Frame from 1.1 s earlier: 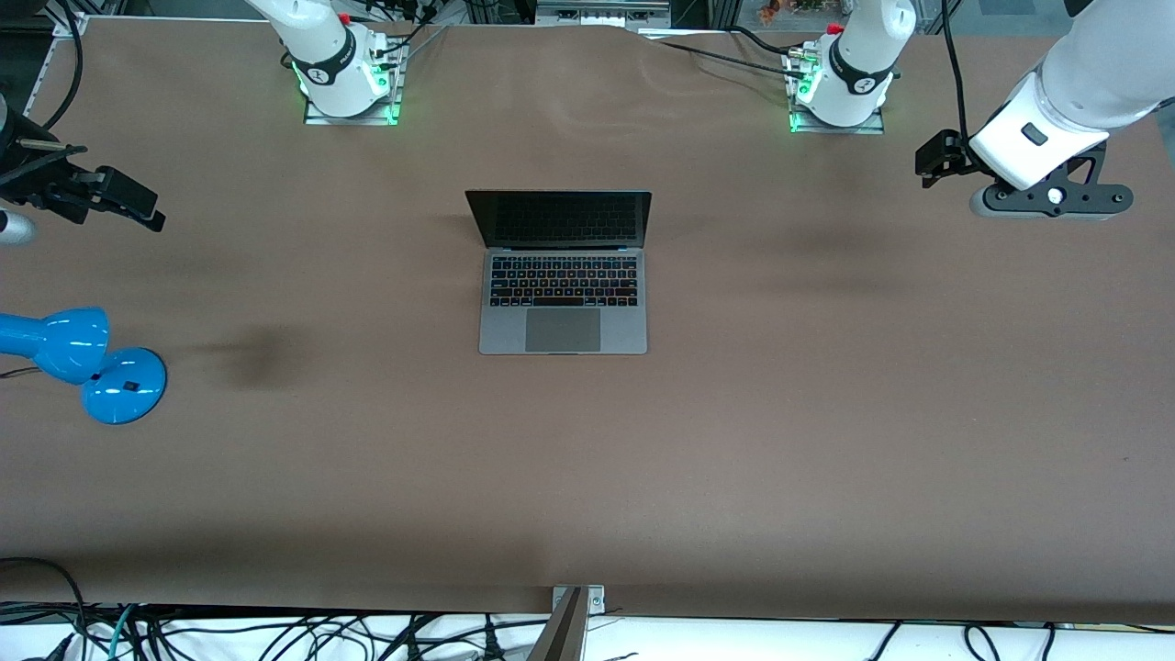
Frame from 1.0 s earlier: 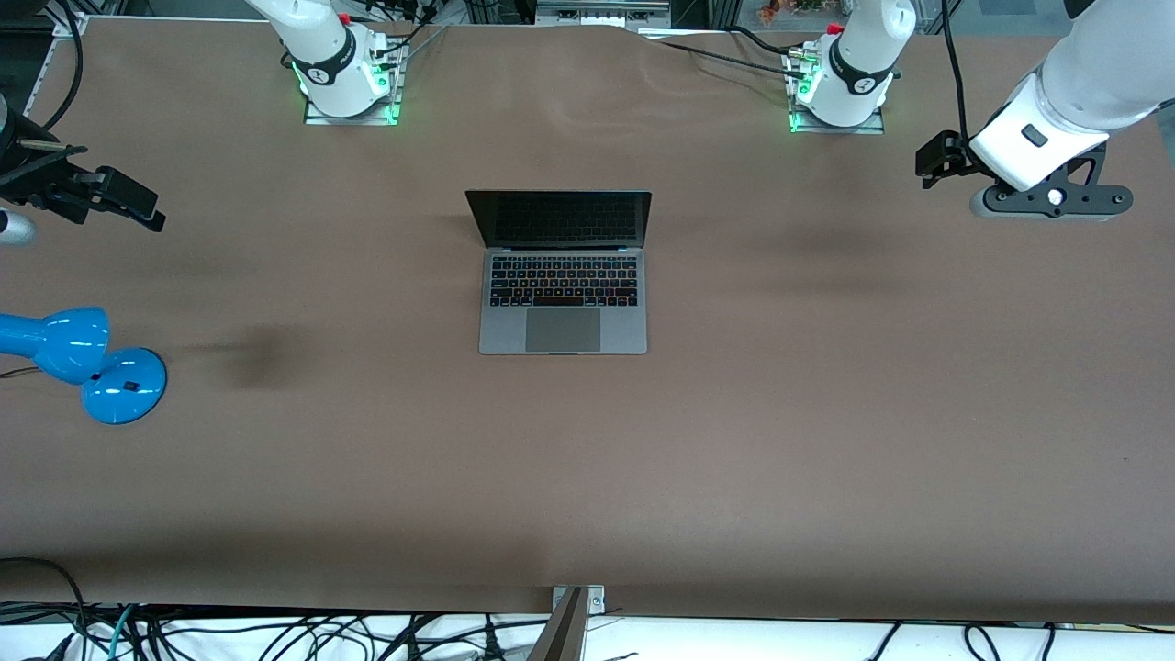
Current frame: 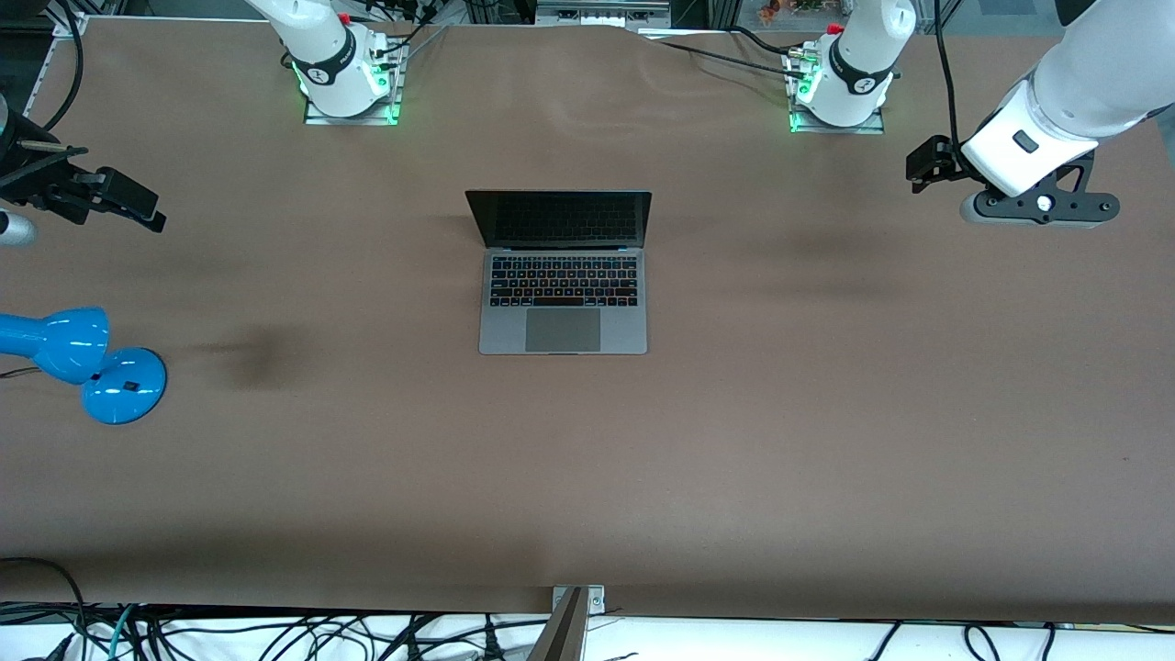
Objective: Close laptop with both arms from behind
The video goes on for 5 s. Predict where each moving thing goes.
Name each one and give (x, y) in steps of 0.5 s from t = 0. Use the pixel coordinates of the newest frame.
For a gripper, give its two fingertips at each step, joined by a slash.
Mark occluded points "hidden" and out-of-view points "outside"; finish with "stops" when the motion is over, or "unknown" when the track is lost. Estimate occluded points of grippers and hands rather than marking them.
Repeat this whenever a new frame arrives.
robot's left gripper: (918, 184)/(995, 186) (887, 167)/(962, 173) (804, 145)/(876, 148) (739, 128)/(807, 133) (660, 115)/(723, 115) (621, 120)/(662, 118) (630, 125)/(631, 125) (622, 140)/(622, 140) (619, 156)/(620, 156) (622, 181)/(623, 181) (625, 215)/(625, 215)
robot's right gripper: (88, 218)/(159, 226) (88, 218)/(159, 226) (88, 218)/(159, 226) (89, 218)/(159, 226) (153, 194)/(223, 195) (287, 173)/(352, 159) (421, 164)/(471, 160) (481, 158)/(486, 158) (488, 176)/(489, 175) (482, 209)/(482, 208) (478, 244)/(479, 244)

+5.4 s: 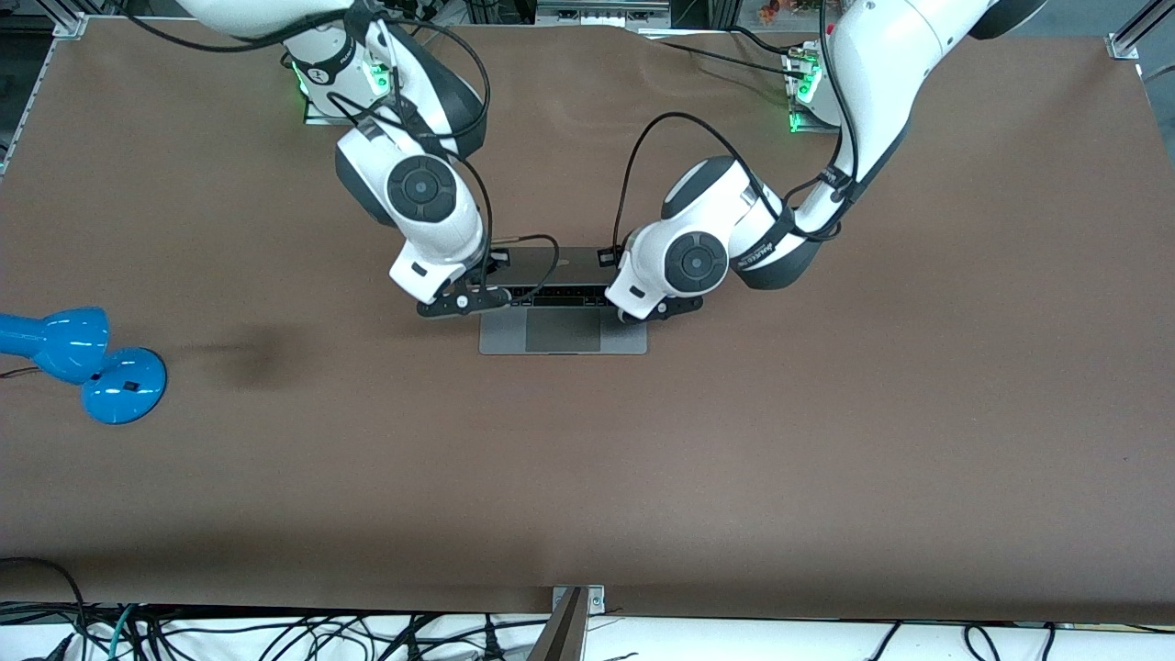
robot's left gripper: (626, 246)/(627, 246) (627, 276)/(628, 276) (630, 298)/(630, 298) (630, 309)/(630, 309) (630, 310)/(630, 310) (629, 324)/(646, 318) (666, 299)/(719, 283) (764, 249)/(826, 239) (880, 200)/(948, 195) (899, 199)/(968, 196) (924, 168)/(996, 167)
robot's right gripper: (474, 278)/(474, 278) (478, 309)/(478, 309) (483, 327)/(483, 327) (488, 341)/(489, 341) (492, 349)/(493, 349) (430, 362)/(464, 357) (293, 358)/(350, 355) (203, 333)/(266, 330) (127, 298)/(197, 298) (55, 233)/(136, 236) (68, 215)/(143, 220)

